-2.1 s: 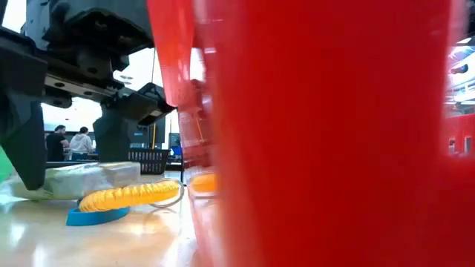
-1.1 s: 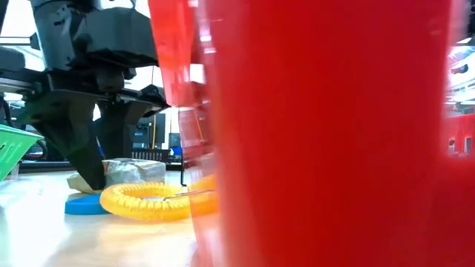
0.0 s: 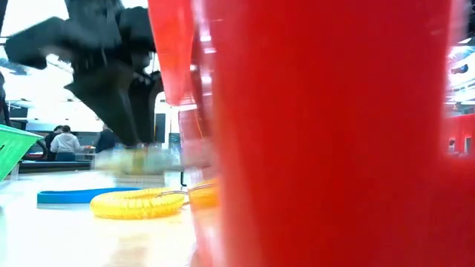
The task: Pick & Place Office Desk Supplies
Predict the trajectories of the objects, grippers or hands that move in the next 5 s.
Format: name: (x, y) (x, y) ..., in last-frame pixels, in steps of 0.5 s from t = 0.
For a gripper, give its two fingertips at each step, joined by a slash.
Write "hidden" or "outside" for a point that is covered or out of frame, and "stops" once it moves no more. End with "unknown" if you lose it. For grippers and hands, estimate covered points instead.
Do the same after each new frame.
crayon box: (138, 162) (137, 179) stops
blue rubber wristband: (91, 196) (91, 196) (91, 196) (88, 194) (85, 193) (123, 160) hidden hidden hidden hidden (134, 142)
orange coil keychain: (138, 203) (138, 203) (138, 203) (137, 208) (137, 214) (136, 222) stops
robot's left gripper: (148, 144)/(131, 145) (144, 120)/(111, 102) (121, 168)/(85, 157) (107, 213)/(84, 217) (85, 192)/(83, 192) (135, 152)/(134, 152) outside outside (205, 29)/(205, 29) (167, 102)/(167, 102) (143, 137)/(143, 137)
robot's right gripper: (385, 42)/(368, 52) (386, 43)/(368, 53) (387, 46)/(369, 56) (387, 47)/(369, 56) (386, 48)/(369, 57) (386, 48)/(369, 57) (385, 45)/(367, 53) (383, 41)/(366, 50) (381, 34)/(364, 44) stops

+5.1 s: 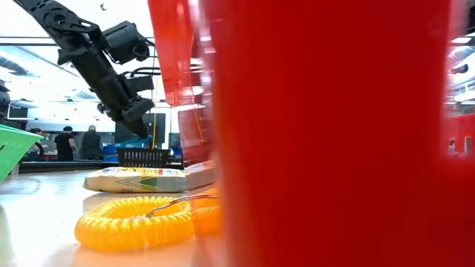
crayon box: (137, 179) (137, 179) (137, 179) (137, 179) (137, 179) (137, 179) (138, 179) (143, 179) (150, 179) stops
green plastic basket: (10, 151) (10, 151) (10, 151) (10, 151) (10, 151) (10, 151) (19, 152) (39, 156) (67, 157) (72, 157) (71, 156)
robot's left gripper: (144, 137)/(145, 137) (147, 135)/(151, 136) (148, 137)/(155, 138) (161, 118)/(163, 115) (77, 69)/(76, 68) outside outside (77, 162)/(77, 162) (120, 155)/(120, 155) (97, 113)/(96, 113) (28, 112)/(11, 106)
robot's right gripper: (378, 33)/(362, 43) (379, 37)/(363, 46) (379, 37)/(363, 46) (379, 37)/(363, 46) (379, 37)/(363, 46) (379, 37)/(363, 46) (376, 39)/(361, 47) (372, 41)/(360, 48) (372, 43)/(361, 49) (373, 46)/(362, 52) (375, 51)/(364, 57)

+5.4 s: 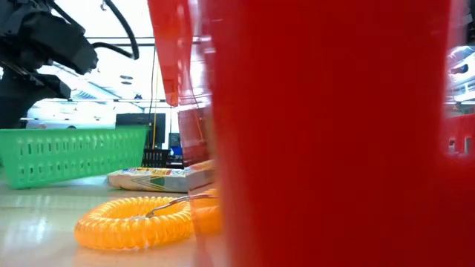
green plastic basket: (70, 155) (61, 157) (59, 157) (52, 144) (62, 157) (62, 157) (62, 157) (62, 157) (67, 157) (73, 157) (78, 157)
robot's right gripper: (375, 52)/(364, 58) (376, 53)/(364, 58) (374, 55)/(363, 59) (372, 55)/(362, 60) (372, 55)/(362, 60) (372, 55)/(362, 60) (371, 54)/(362, 59) (371, 54)/(362, 59) (371, 52)/(361, 58) (373, 44)/(362, 51) (375, 36)/(362, 44)

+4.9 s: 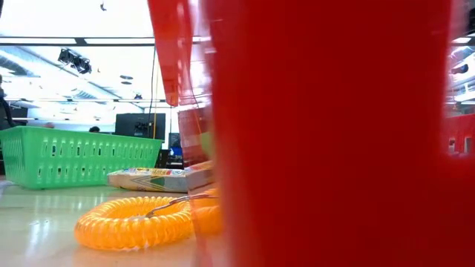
orange coil keychain: (136, 222) (136, 222) (136, 222) (136, 222) (136, 222) (136, 222) (136, 222) (136, 222) (136, 222) (122, 214) (151, 157)
robot's left gripper: outside (233, 24)/(233, 24) outside outside (251, 54)/(224, 36) (248, 81)/(190, 52) (167, 99)/(91, 98) (149, 164)/(57, 181) (151, 227)/(66, 253) (94, 246)/(90, 248) (137, 148)/(135, 149)
robot's right gripper: (375, 36)/(362, 44) (375, 36)/(362, 43) (373, 35)/(361, 42) (373, 34)/(361, 42) (373, 32)/(360, 40) (373, 35)/(361, 43) (372, 42)/(361, 49) (373, 46)/(362, 53) stops

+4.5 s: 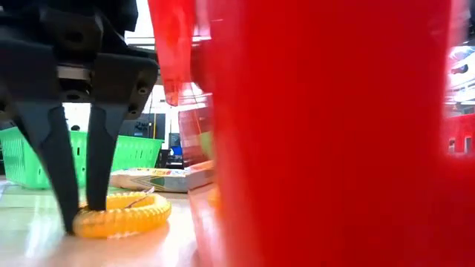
orange coil keychain: (122, 214) (151, 157) hidden hidden hidden hidden hidden hidden (273, 147) (273, 147) (261, 147)
red plastic basket: (325, 133) (325, 133) (327, 133) (328, 133) (328, 133) (328, 133) (324, 134) (321, 135) (318, 135) (318, 135) (305, 137)
robot's left gripper: (94, 246)/(90, 248) (137, 148)/(135, 149) (198, 24)/(196, 24) outside (298, 16)/(296, 15) (299, 64)/(267, 42) (266, 118)/(227, 97) (244, 149)/(210, 135) (252, 72)/(226, 59) (257, 92)/(237, 85) (240, 97)/(229, 92)
robot's right gripper: (375, 51)/(364, 58) (374, 50)/(363, 56) (375, 49)/(364, 56) (375, 49)/(364, 56) (375, 48)/(363, 55) (375, 48)/(363, 55) (375, 61)/(361, 68) (377, 60)/(360, 68) (386, 54)/(367, 63) (436, 72)/(400, 85) outside/(465, 61)

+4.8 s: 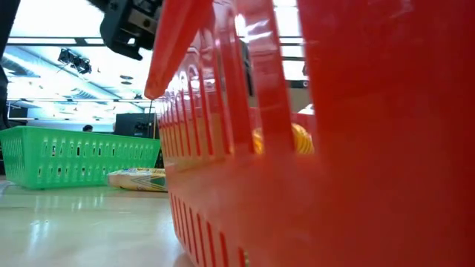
orange coil keychain: (273, 147) (242, 147) (211, 146) (165, 145) (142, 144) stops
red plastic basket: (318, 135) (286, 141) (254, 146) (239, 146) stops
robot's left gripper: (268, 94)/(257, 90) (242, 67)/(231, 61) outside outside outside outside (245, 4)/outside stops
robot's right gripper: outside/(427, 85) outside outside (397, 88)/(397, 88) outside outside outside outside outside outside (353, 37)/(345, 39)

